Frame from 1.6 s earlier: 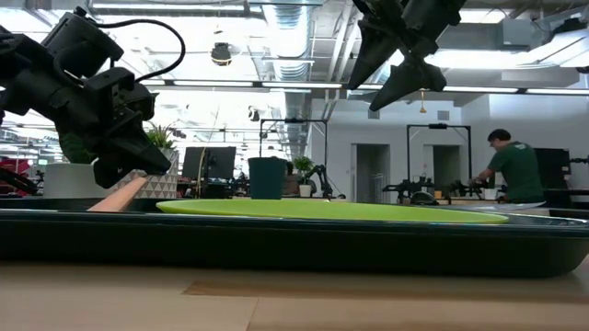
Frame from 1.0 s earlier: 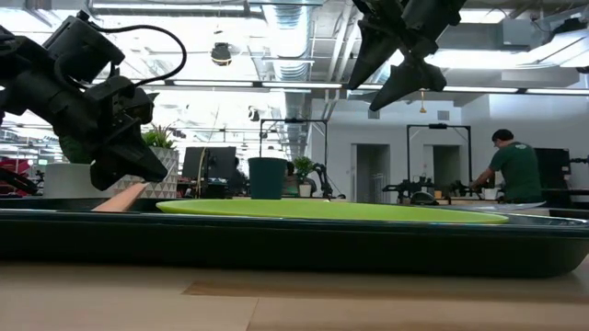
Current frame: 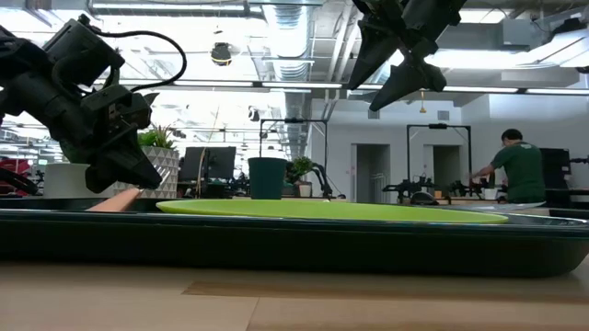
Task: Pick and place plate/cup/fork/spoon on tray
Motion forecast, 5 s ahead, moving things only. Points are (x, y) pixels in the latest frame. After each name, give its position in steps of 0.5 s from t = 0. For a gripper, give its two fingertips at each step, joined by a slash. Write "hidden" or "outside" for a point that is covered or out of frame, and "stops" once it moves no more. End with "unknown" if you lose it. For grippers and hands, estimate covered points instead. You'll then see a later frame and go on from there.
fork with peach handle: (121, 199) (118, 205) (114, 211) stops
robot's left gripper: (159, 185)/(159, 183) (159, 185)/(160, 183) (160, 189)/(164, 178) (157, 193)/(164, 180) (156, 193)/(163, 180) (181, 161)/(187, 145) (206, 119)/(211, 99) (213, 94)/(222, 77) (153, 168)/(168, 163) (149, 192)/(166, 187) (167, 175)/(184, 165)

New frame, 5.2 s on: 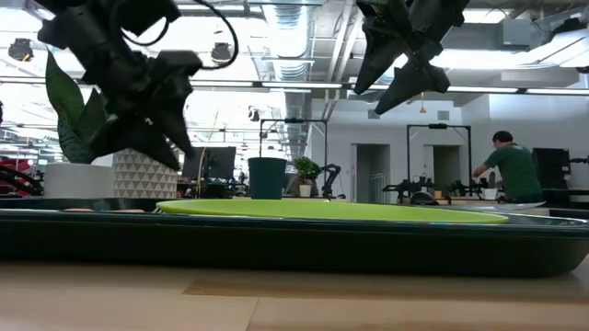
fork with peach handle: (114, 211) (114, 211) (109, 211) (104, 211) stops
robot's left gripper: (180, 168)/(191, 159) (145, 202)/(145, 201) (133, 207)/(133, 207) (122, 205)/(122, 205) (138, 192)/(139, 191) (174, 150)/(194, 133) (179, 141)/(201, 123) stops
robot's right gripper: (356, 91)/(378, 113) (357, 91)/(377, 112) (357, 92)/(377, 112) (358, 92)/(377, 112) (362, 109)/(388, 126) (342, 169)/(369, 179) (322, 197)/(349, 199) (324, 222)/(350, 221) (334, 219)/(336, 219) (336, 194)/(337, 194) (320, 203)/(339, 203)

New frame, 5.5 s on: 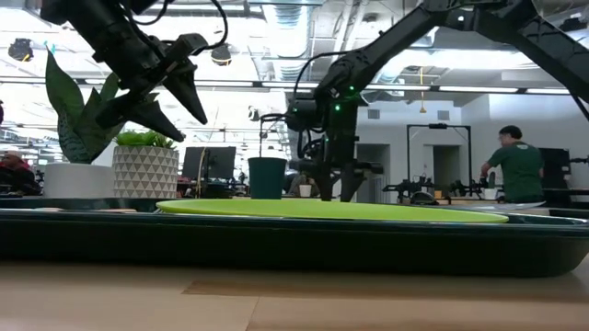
spoon with orange handle: hidden hidden hidden hidden hidden (353, 203) (356, 195) (347, 139) (338, 91) (332, 70) (320, 65)
robot's left gripper: (183, 140)/(204, 125) (184, 141)/(204, 125) (184, 140)/(204, 125) (186, 139)/(206, 124) (185, 140)/(205, 125) (185, 140)/(206, 125) (186, 139)/(206, 125) (203, 129)/(222, 111) (235, 104)/(249, 81) (251, 82)/(259, 58) (257, 72)/(263, 51)
robot's right gripper: (326, 209)/(343, 209) (336, 215)/(338, 215) (344, 204)/(344, 204) (336, 202)/(349, 201) (337, 216)/(350, 215) (346, 213)/(347, 213) (355, 206)/(355, 206) (334, 131)/(334, 131) (338, 85)/(338, 85) (328, 65)/(328, 64) (314, 57)/(314, 57)

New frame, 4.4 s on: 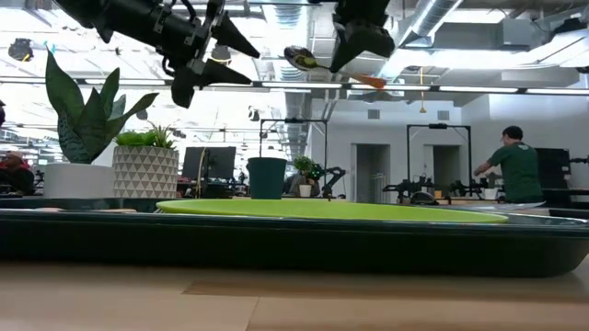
spoon with orange handle: (335, 71) (322, 66) (310, 61) (305, 60) (305, 61) (305, 63) (302, 62) (300, 62) stops
robot's left gripper: (251, 81)/(259, 58) (254, 81)/(261, 59) (261, 59)/(265, 37) (262, 55)/(265, 34) (264, 52)/(266, 41) (269, 56)/(271, 46) (269, 57)/(270, 47) (270, 49)/(271, 44) (269, 55)/(271, 45) stops
robot's right gripper: (334, 70)/(334, 70) (314, 56)/(314, 56) (311, 56)/(311, 56) (306, 57)/(306, 57) (305, 60)/(305, 60) (305, 63)/(305, 63) stops

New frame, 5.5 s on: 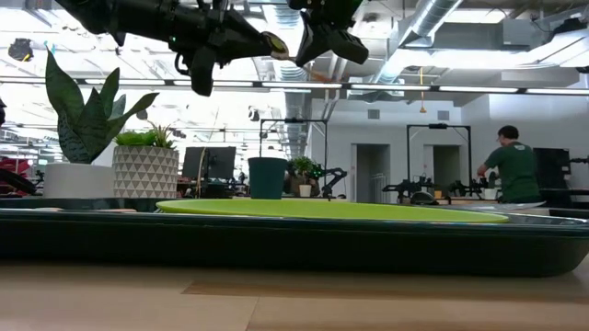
spoon with orange handle: (295, 59) (291, 56) (293, 55) (276, 65) (260, 74) (234, 86) (194, 101) (153, 116) (139, 142) (143, 176) (145, 202)
robot's left gripper: (270, 51)/(271, 47) (271, 49)/(271, 48) (271, 50)/(271, 48) (268, 62)/(268, 60) (261, 76)/(261, 76) (218, 92)/(218, 92) (169, 94)/(169, 94) (166, 107)/(166, 107) (163, 132)/(163, 132) (186, 155)/(186, 155) (184, 181)/(184, 181)
robot's right gripper: (300, 64)/(300, 64) (295, 59)/(295, 58) (294, 61)/(292, 54) (320, 80)/(322, 71) (403, 86)/(402, 78) (478, 122)/(473, 111) (496, 135)/(490, 124) (491, 137)/(486, 128) (482, 142)/(479, 133) (473, 144)/(471, 136) (472, 144)/(470, 136)

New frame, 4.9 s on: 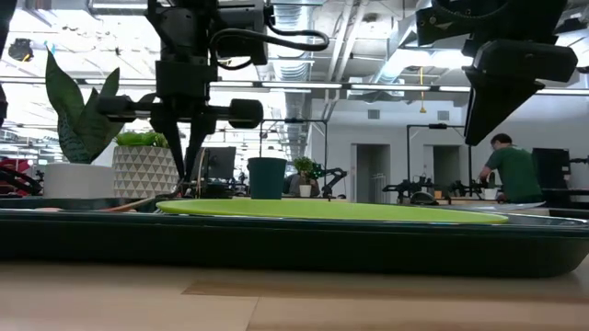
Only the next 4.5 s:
robot's left gripper: (182, 181)/(182, 181) (194, 180)/(194, 180) (196, 180)/(191, 181) (204, 161)/(194, 161) outside outside outside outside outside outside
robot's right gripper: (473, 144)/(471, 136) (472, 144)/(470, 136) (475, 145)/(473, 138) (455, 149)/(452, 142) (328, 148)/(334, 149) (240, 141)/(258, 152) (211, 179)/(229, 187) (223, 186)/(240, 193) (218, 191)/(235, 197) (213, 206)/(231, 212)

